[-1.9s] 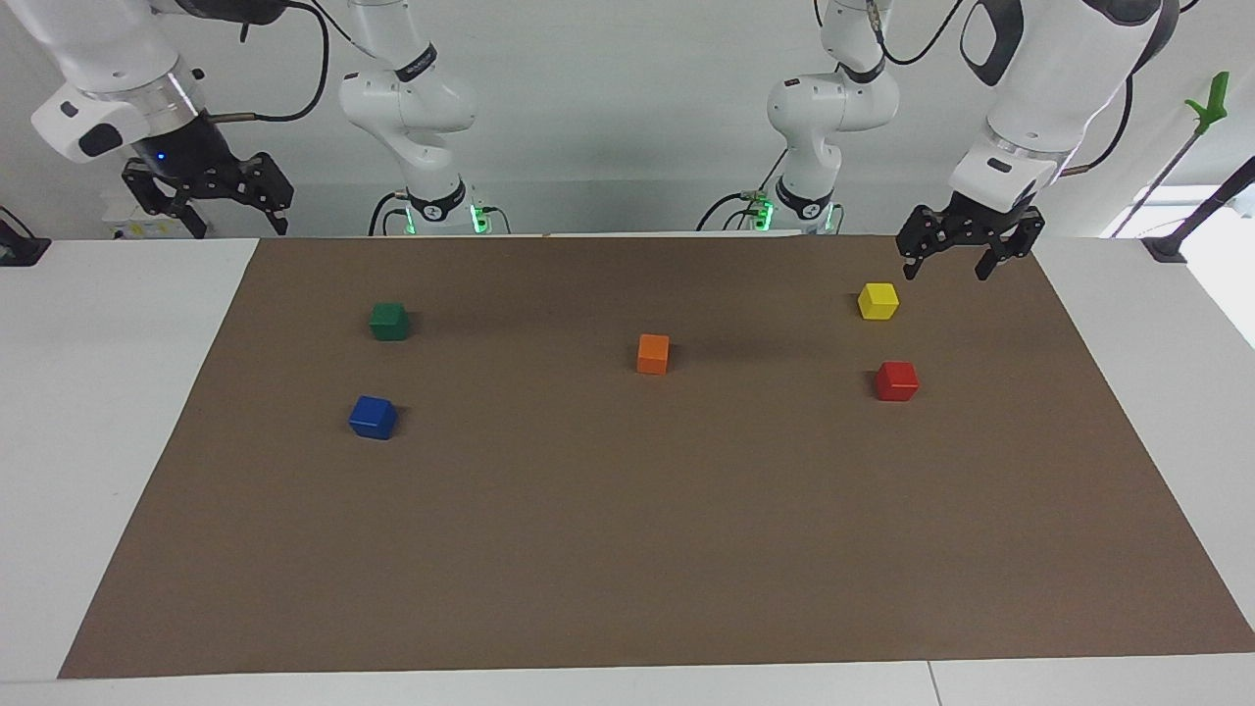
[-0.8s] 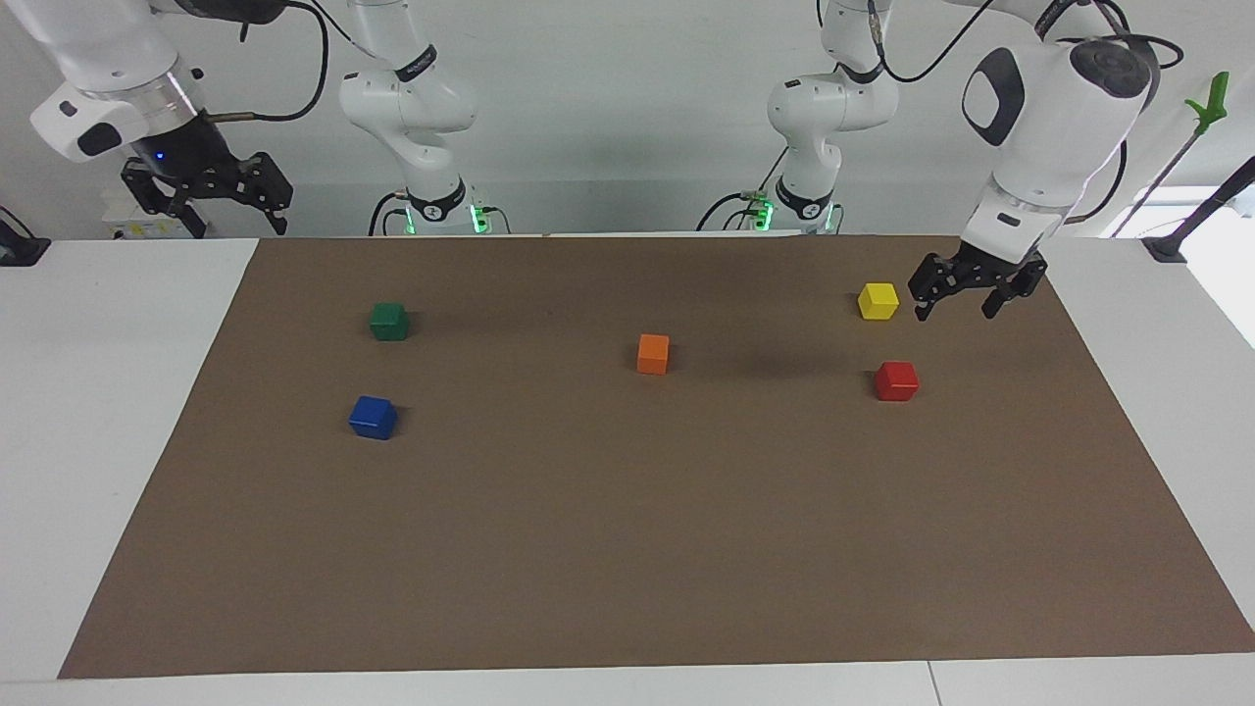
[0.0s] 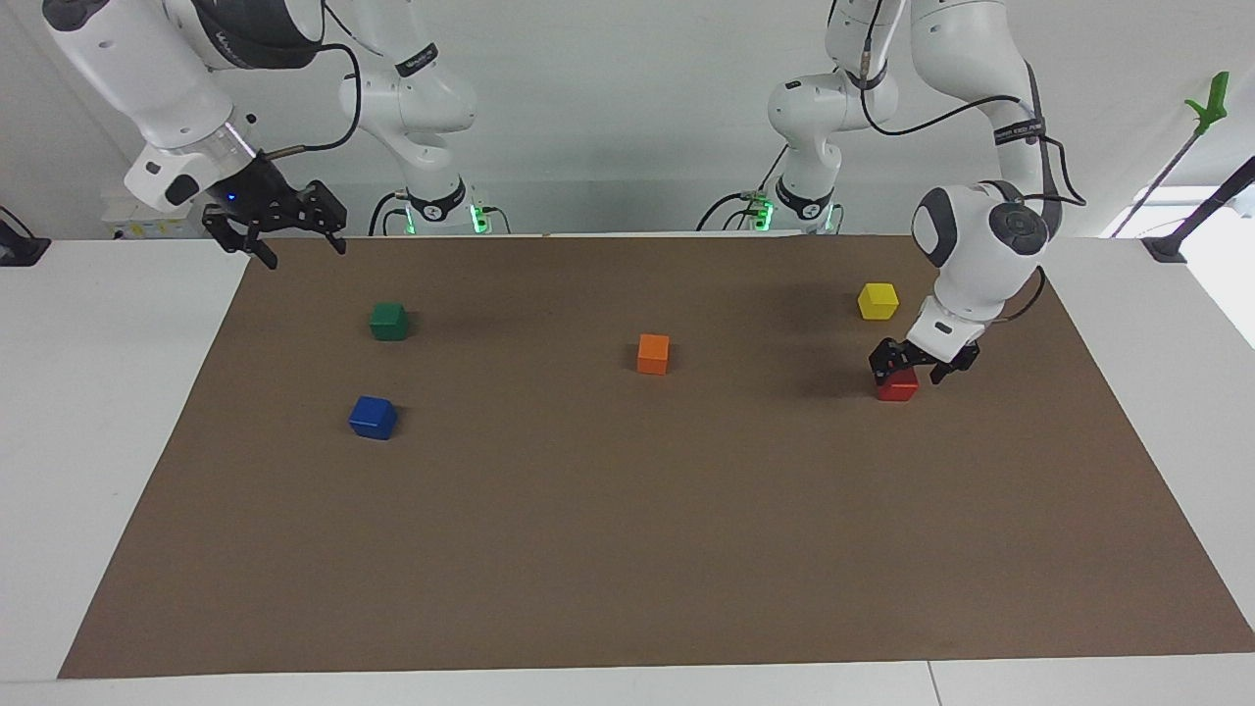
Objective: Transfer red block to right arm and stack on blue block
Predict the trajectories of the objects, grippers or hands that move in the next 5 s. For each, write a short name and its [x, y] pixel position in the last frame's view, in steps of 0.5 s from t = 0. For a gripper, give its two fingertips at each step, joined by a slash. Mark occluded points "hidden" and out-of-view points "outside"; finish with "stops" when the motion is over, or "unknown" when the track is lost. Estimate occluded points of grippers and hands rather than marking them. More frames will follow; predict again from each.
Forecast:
red block: [896, 380] [896, 380] [877, 356] [759, 293] [659, 247] [604, 227] [608, 216] [614, 206] stops
robot's left gripper: [879, 381]/[930, 379] [868, 385]/[913, 383] [856, 353]/[884, 348] [741, 297]/[754, 278] [658, 266]/[657, 236] [589, 234]/[593, 208] [597, 230]/[601, 204] [603, 221]/[606, 196] stops
robot's right gripper: [276, 262]/[340, 249] [386, 288]/[426, 262] [454, 277]/[466, 233] [522, 244]/[506, 194] [594, 214]/[563, 165] [627, 209]/[588, 169] [623, 208]/[582, 170] [629, 211]/[585, 174] [633, 216]/[589, 179] [645, 210]/[603, 176] [641, 205]/[614, 182]

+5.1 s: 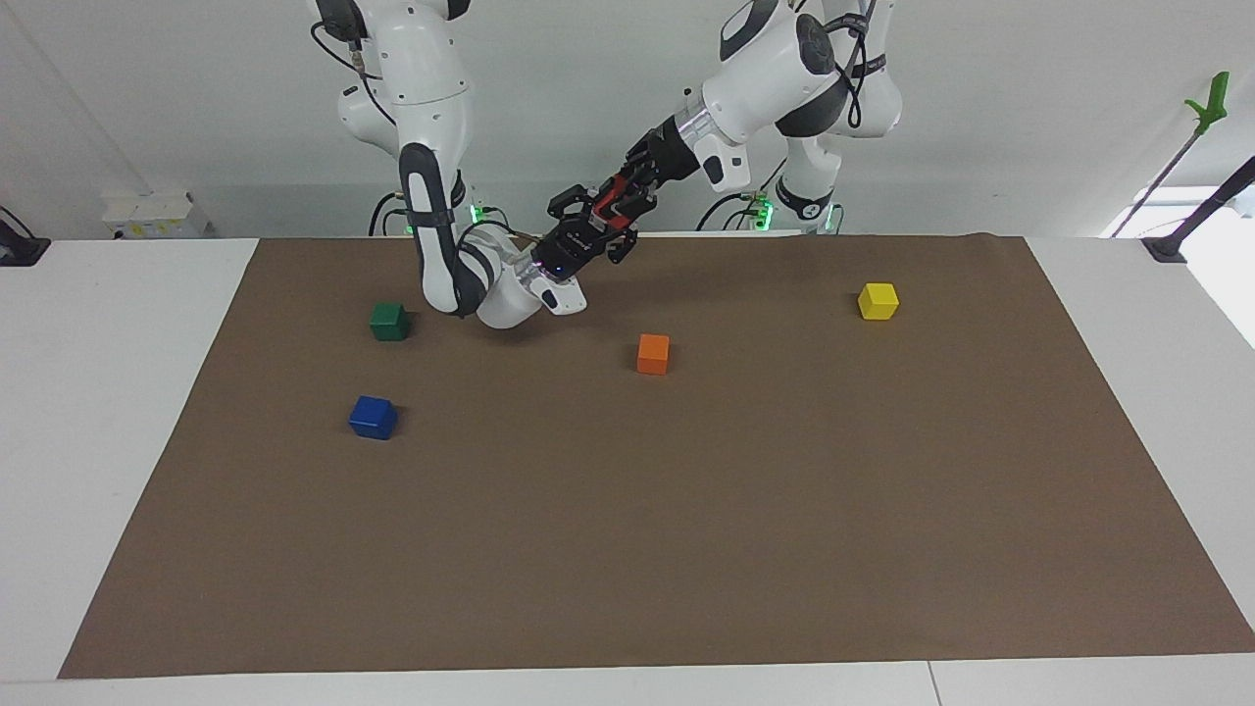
red block: [614, 202] [617, 206] [620, 210] [617, 217] [592, 211] [550, 193] [491, 216] [441, 238] [373, 331] [361, 365] [361, 389]
robot's left gripper: [601, 213]/[606, 189] [628, 211]/[629, 173] [739, 242]/[739, 204] [878, 272]/[910, 249] [918, 298]/[975, 283] [914, 316]/[975, 305] [893, 291]/[953, 284] [894, 301]/[955, 296] [902, 308]/[964, 303] stops
robot's right gripper: [641, 205]/[614, 182] [643, 212]/[617, 188] [643, 215]/[618, 192] [647, 226]/[624, 199] [621, 217]/[603, 185] [574, 205]/[567, 170] [495, 236]/[507, 205] [391, 291]/[421, 275] [358, 346]/[392, 340] [349, 379]/[383, 379] [348, 399]/[382, 401]

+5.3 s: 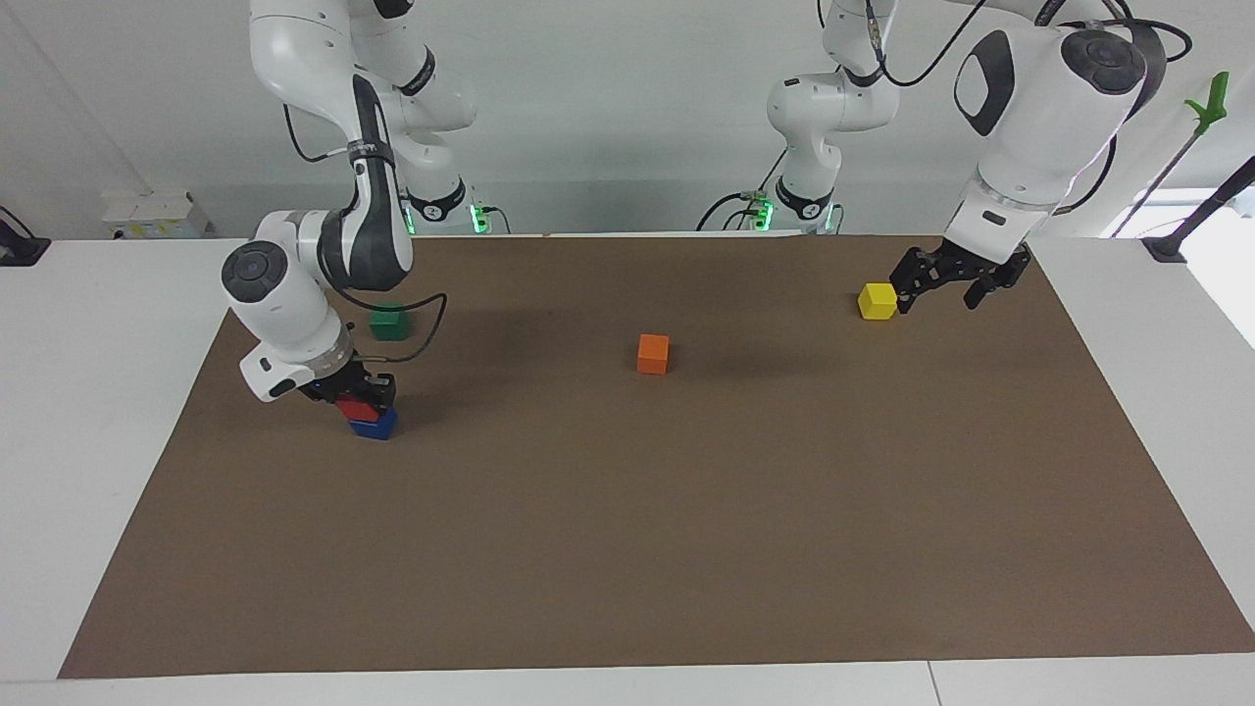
robot's right gripper: [348, 406]/[381, 409] [346, 411]/[379, 415] [344, 411]/[376, 417] [347, 411]/[379, 417] [345, 410]/[382, 417] [335, 408]/[388, 418] [286, 375]/[350, 378] [260, 294]/[330, 291] [253, 236]/[322, 232] [226, 256]/[300, 255] [232, 259]/[304, 257]

